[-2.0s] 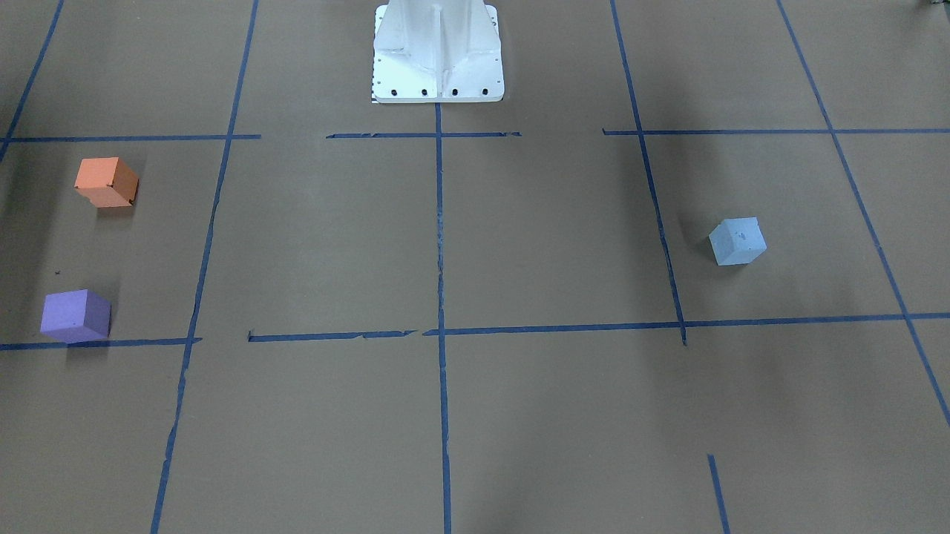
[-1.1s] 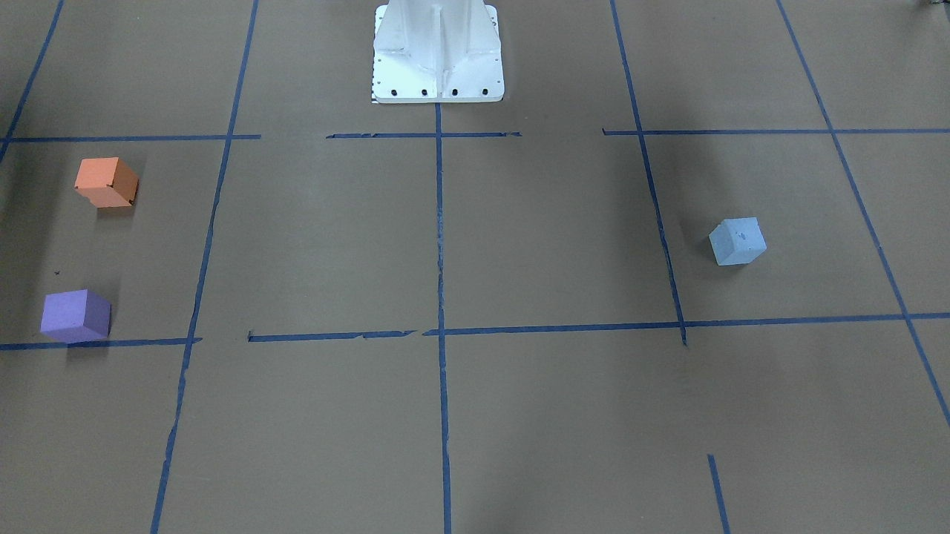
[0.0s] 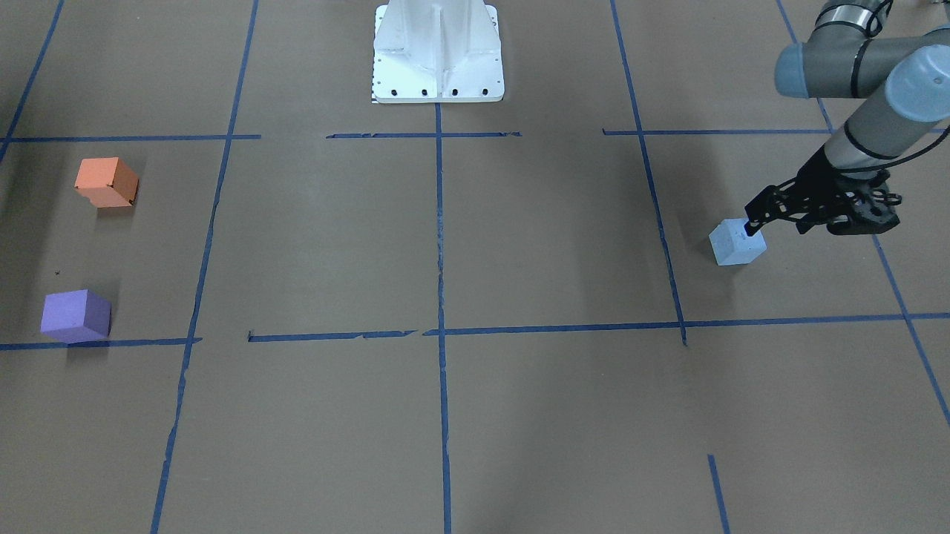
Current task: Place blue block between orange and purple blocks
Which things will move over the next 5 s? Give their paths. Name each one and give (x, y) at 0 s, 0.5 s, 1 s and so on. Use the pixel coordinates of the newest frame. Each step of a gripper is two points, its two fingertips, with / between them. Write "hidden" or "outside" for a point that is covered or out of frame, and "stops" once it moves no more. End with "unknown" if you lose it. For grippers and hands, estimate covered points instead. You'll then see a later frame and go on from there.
light blue block: (738, 242) (738, 242) (725, 245) (688, 253) (607, 256) (484, 251) (467, 252) (450, 253) (439, 254) stops
robot's left gripper: (799, 231)/(751, 233) (761, 238)/(715, 241) (755, 245)/(711, 249) (725, 253)/(697, 254) (625, 258)/(596, 258) (489, 259)/(460, 261) (462, 257)/(420, 262) (480, 246)/(425, 252) (668, 228)/(604, 223) outside/(882, 202) outside
robot's right gripper: outside outside outside outside outside outside outside outside outside outside (40, 268)/outside

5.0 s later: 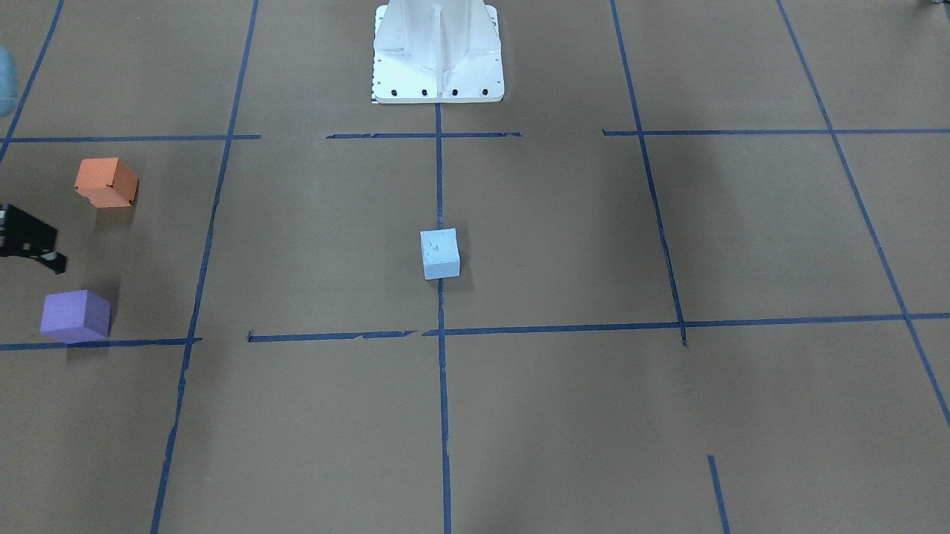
light blue block: (439, 254) (439, 254) (439, 254) (439, 255) (438, 257) (427, 258) (313, 257) (198, 256) (117, 254) (95, 250) (85, 248)
robot's right gripper: (63, 267)/outside (317, 244)/(253, 251) (449, 227)/(391, 231) (467, 237)/(414, 242) (462, 249)/(414, 253) (452, 259)/(419, 261) (372, 282)/(339, 283) (215, 267)/(179, 271) (131, 244)/(97, 247) (106, 237)/(73, 237) (113, 252)/(81, 253)

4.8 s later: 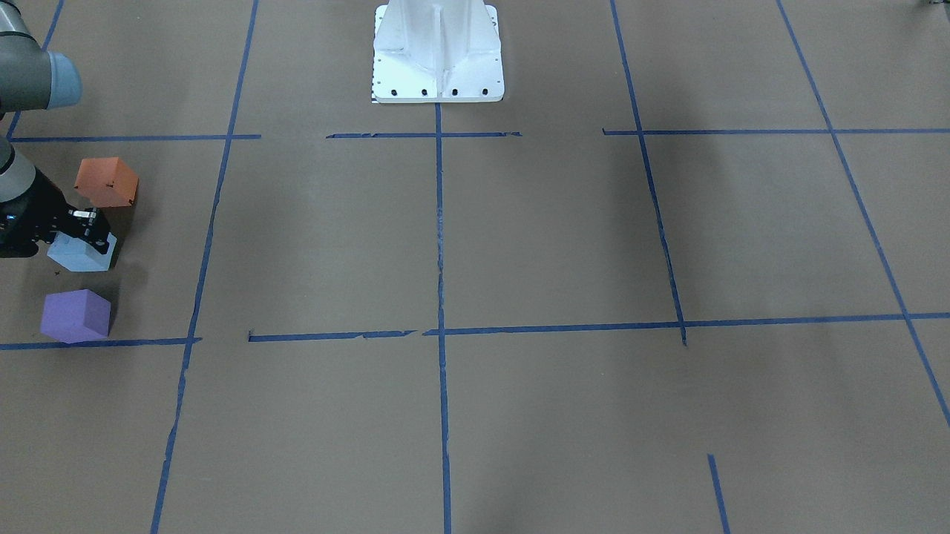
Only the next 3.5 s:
robot's right gripper: (109, 248)/(77, 249) (120, 248)/(72, 250) (34, 234)/outside outside outside outside stops

